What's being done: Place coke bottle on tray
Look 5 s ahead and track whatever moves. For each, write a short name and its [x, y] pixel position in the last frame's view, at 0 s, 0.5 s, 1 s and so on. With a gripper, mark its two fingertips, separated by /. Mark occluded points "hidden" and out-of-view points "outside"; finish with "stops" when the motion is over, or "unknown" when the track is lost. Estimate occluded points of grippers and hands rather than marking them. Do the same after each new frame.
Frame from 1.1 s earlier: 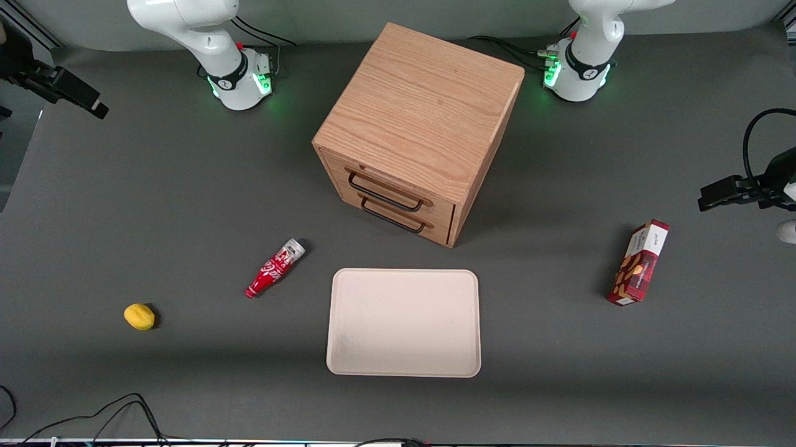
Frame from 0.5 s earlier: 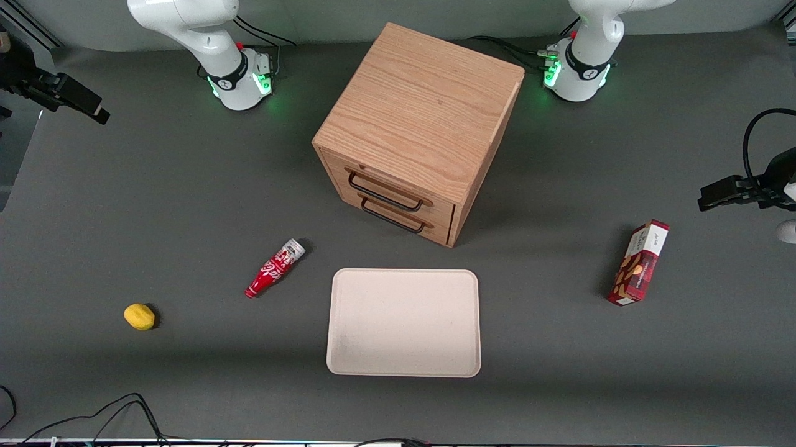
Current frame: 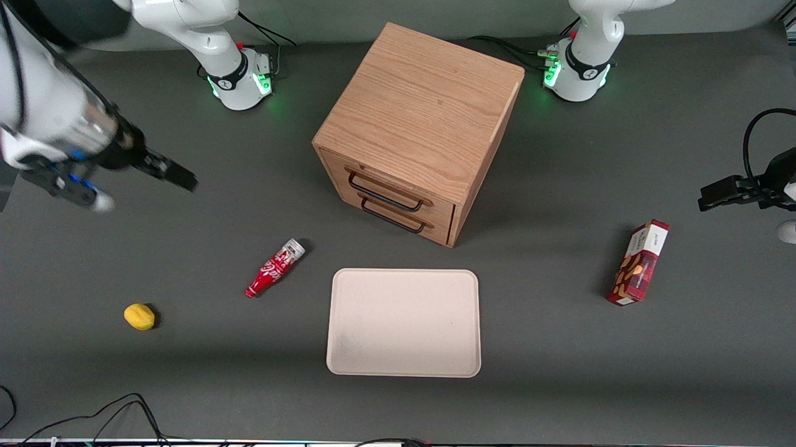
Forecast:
red coke bottle: [276, 267] [276, 267] [276, 267] [276, 268] [271, 269] [237, 266] [282, 283] [326, 299] [338, 309] [348, 317] [351, 317]
gripper: [152, 167]/[191, 184] [238, 238]/[263, 263] [265, 251]/[284, 276] [275, 256]/[290, 274] [280, 260]/[292, 273] [221, 251]/[241, 260] [272, 269]/[295, 271] [348, 293]/[367, 293] [346, 303]/[364, 304] [341, 309]/[363, 311] [335, 309]/[366, 312]

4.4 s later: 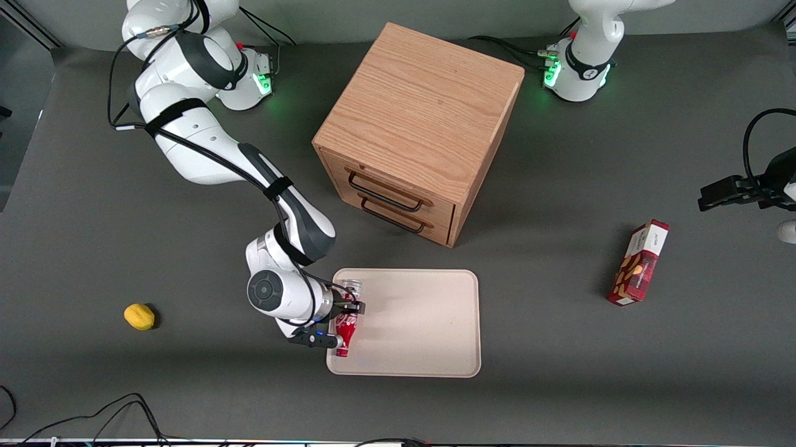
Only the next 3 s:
gripper: [343, 308]/[361, 310] [336, 309]/[366, 313] [333, 310]/[364, 314] [318, 310]/[354, 312] [173, 216]/[221, 225] [69, 152]/[117, 168] [94, 130]/[135, 143]

